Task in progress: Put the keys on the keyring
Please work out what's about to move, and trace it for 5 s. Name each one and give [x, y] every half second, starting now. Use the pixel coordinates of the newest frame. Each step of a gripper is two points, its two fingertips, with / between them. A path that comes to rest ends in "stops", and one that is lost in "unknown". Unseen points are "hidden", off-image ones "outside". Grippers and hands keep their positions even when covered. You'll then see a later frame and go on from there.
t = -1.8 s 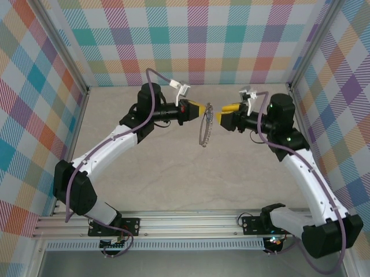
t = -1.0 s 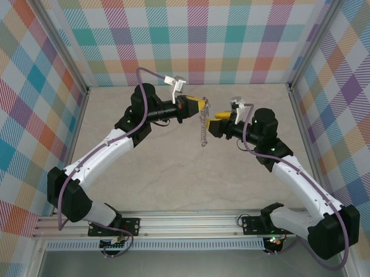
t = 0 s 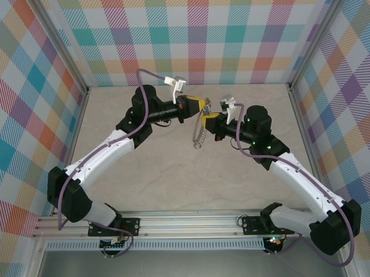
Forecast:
metal key holder with rings: [202, 123] [193, 117] [203, 130] [206, 128] [206, 126] [205, 123] [201, 128] [208, 122] [206, 128] [203, 128] [206, 128]
key with blue tag: [206, 110] [201, 113] [202, 118] [205, 120] stops
robot's left gripper: [205, 102]/[205, 102] [204, 102]/[204, 102] [204, 106]/[204, 106] [203, 109]/[203, 109] [203, 108]/[203, 108] [203, 107]/[203, 107] [203, 108]/[203, 108] [203, 106]/[203, 106] [205, 107]/[205, 107] [205, 106]/[205, 106] [197, 97]/[209, 106]
robot's right gripper: [201, 119]/[202, 118] [195, 123]/[199, 119] [214, 126]/[221, 120] [213, 122]/[219, 118] [217, 111]/[221, 109] [211, 110]/[212, 109] [209, 108]/[210, 107] stops

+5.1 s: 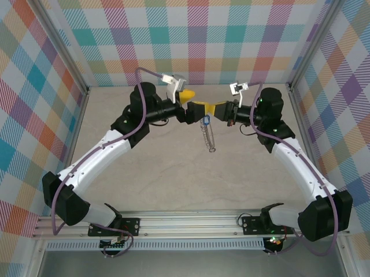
robot's left gripper: [195, 94]/[208, 105] [188, 89]/[200, 102] [199, 107]/[203, 113] [202, 110]/[205, 116] [205, 107]/[207, 112] [208, 111]/[209, 113] [212, 111]/[212, 111] [213, 114]/[213, 114] [208, 116]/[208, 116] stops
robot's right gripper: [208, 108]/[208, 108] [210, 105]/[210, 105] [210, 110]/[210, 110] [210, 112]/[210, 111] [209, 111]/[209, 111] [210, 110]/[210, 110] [211, 111]/[213, 107] [223, 124]/[232, 119] [220, 136]/[230, 134] [221, 135]/[235, 133] [227, 126]/[244, 128]

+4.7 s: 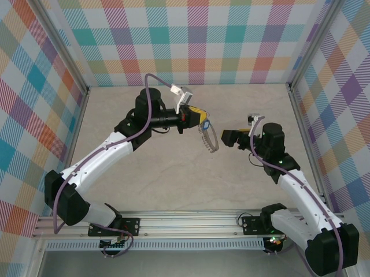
key with blue tag: [206, 124] [206, 123] [207, 121] [207, 123] [207, 125] [208, 124] [208, 126] [210, 126] [212, 125] [211, 121] [210, 117]
robot's right gripper: [223, 131]/[238, 131] [225, 127]/[239, 128] [221, 131]/[230, 129] [218, 132]/[224, 128] [208, 132]/[214, 127] [204, 129]/[208, 124] [208, 128]/[208, 128] [210, 126]/[211, 126] [212, 128]/[213, 128] [210, 122]/[211, 122] [210, 119]/[211, 118]

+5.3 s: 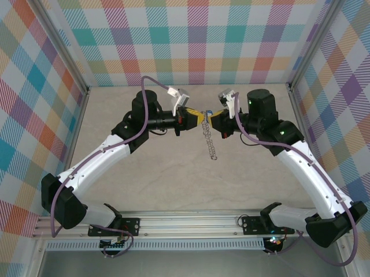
metal key holder with rings: [208, 135] [209, 135] [205, 134] [201, 131] [204, 132] [205, 133] [205, 133] [204, 132] [204, 131] [204, 133] [207, 129]
key with blue tag: [209, 115] [210, 120] [209, 122] [208, 118] [208, 114] [208, 118] [208, 119] [208, 117] [208, 115] [209, 115] [211, 113]
robot's right gripper: [209, 118]/[210, 118] [211, 124]/[212, 124] [207, 127]/[208, 127] [211, 122]/[211, 121] [207, 117]/[207, 117] [209, 121]/[209, 120] [207, 126]/[207, 126] [209, 118]/[210, 118] [209, 118]/[210, 117] [212, 118]/[212, 117] [211, 116]/[212, 115]

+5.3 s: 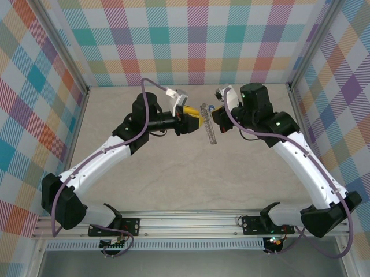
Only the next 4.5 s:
metal key holder with rings: [208, 123] [202, 126] [191, 124] [186, 125] [191, 136] [192, 143] [192, 147] stops
key with blue tag: [212, 110] [204, 113] [193, 112] [186, 110] hidden hidden [202, 168] stops
robot's left gripper: [199, 114]/[204, 120] [179, 109]/[190, 114] [163, 109]/[175, 111] [162, 110]/[174, 112] [163, 111]/[175, 113] [165, 111]/[176, 113] [162, 114]/[179, 117] [130, 118]/[152, 117] [112, 139]/[133, 137] [116, 140]/[136, 138]
robot's right gripper: [212, 113]/[212, 113] [208, 115]/[208, 115] [188, 108]/[188, 108] [194, 128]/[194, 128] [204, 144]/[204, 144] [205, 159]/[205, 158] [203, 152]/[218, 148] [234, 127]/[256, 129] [252, 132]/[273, 137] [248, 137]/[268, 139]

